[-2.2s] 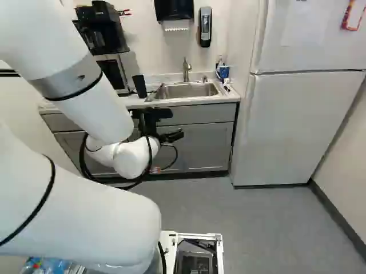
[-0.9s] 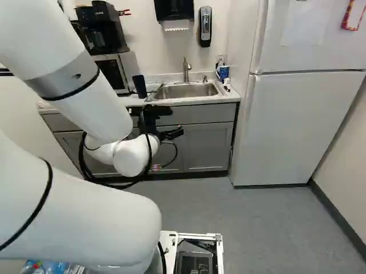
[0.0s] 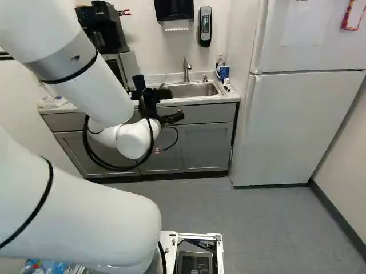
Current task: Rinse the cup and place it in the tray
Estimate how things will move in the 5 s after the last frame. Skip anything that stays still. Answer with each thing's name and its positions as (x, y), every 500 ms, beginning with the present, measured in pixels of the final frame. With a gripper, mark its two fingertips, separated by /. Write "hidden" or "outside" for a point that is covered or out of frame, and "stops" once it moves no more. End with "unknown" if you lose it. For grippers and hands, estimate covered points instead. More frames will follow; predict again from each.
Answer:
black robot gripper: (152, 115)/(183, 114) (151, 106)/(183, 105) (151, 100)/(183, 99) (151, 93)/(184, 92) (151, 87)/(184, 86) (150, 82)/(184, 81) (150, 74)/(183, 73) (150, 68)/(183, 67) (149, 62)/(183, 62) stops

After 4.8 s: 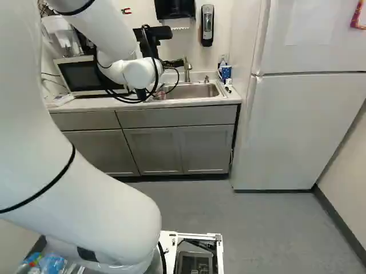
metal faucet handle: (186, 60) (183, 60) (187, 61) (192, 61) (199, 61) (206, 61) stops
black robot gripper: (149, 62)/(183, 62) (149, 62)/(183, 62) (149, 62)/(183, 62) (149, 62)/(183, 62) (149, 62)/(183, 62) (149, 62)/(183, 62) (149, 62)/(183, 62) (149, 62)/(183, 62) (150, 62)/(184, 62) (153, 61)/(185, 61) (157, 60)/(188, 59)

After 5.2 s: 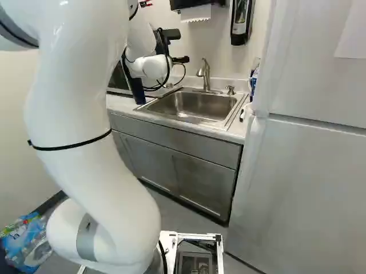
black robot gripper: (160, 59)/(189, 59) (165, 55)/(193, 54) (171, 58)/(197, 57) (174, 59)/(199, 58) (177, 59)/(201, 60) (181, 60)/(204, 60) (183, 59)/(206, 60) (184, 58)/(206, 59) stops

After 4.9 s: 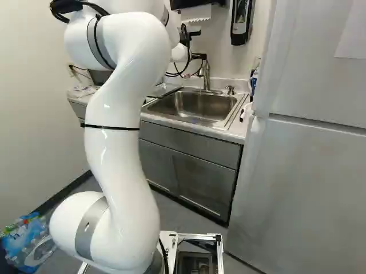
black robot gripper: (184, 55)/(206, 56) (183, 56)/(206, 57) (182, 60)/(207, 62) (182, 68)/(209, 69) (182, 75)/(210, 77) (182, 80)/(211, 82) (182, 84)/(211, 86) (183, 82)/(211, 83) (183, 75)/(211, 77) (184, 70)/(210, 71) (184, 64)/(209, 66)

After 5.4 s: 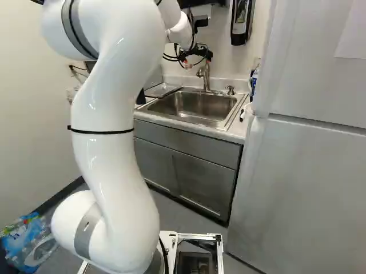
black robot gripper: (185, 60)/(209, 61) (184, 63)/(206, 64) (184, 65)/(206, 66) (182, 63)/(205, 63) (183, 62)/(205, 62) (183, 61)/(205, 61) (184, 60)/(205, 60) (183, 59)/(206, 60) (183, 61)/(206, 61) (183, 64)/(208, 65) (185, 70)/(210, 70)

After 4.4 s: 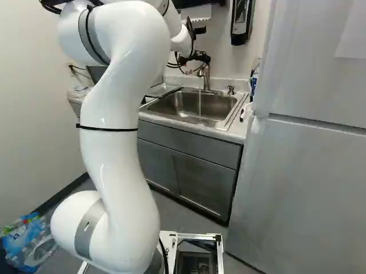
black robot gripper: (183, 63)/(208, 64) (184, 68)/(209, 69) (186, 74)/(211, 75) (185, 81)/(211, 82) (184, 84)/(210, 86) (183, 87)/(209, 90) (175, 88)/(201, 90) (166, 88)/(192, 88) (157, 88)/(183, 87) (149, 88)/(174, 86) (142, 91)/(167, 89)

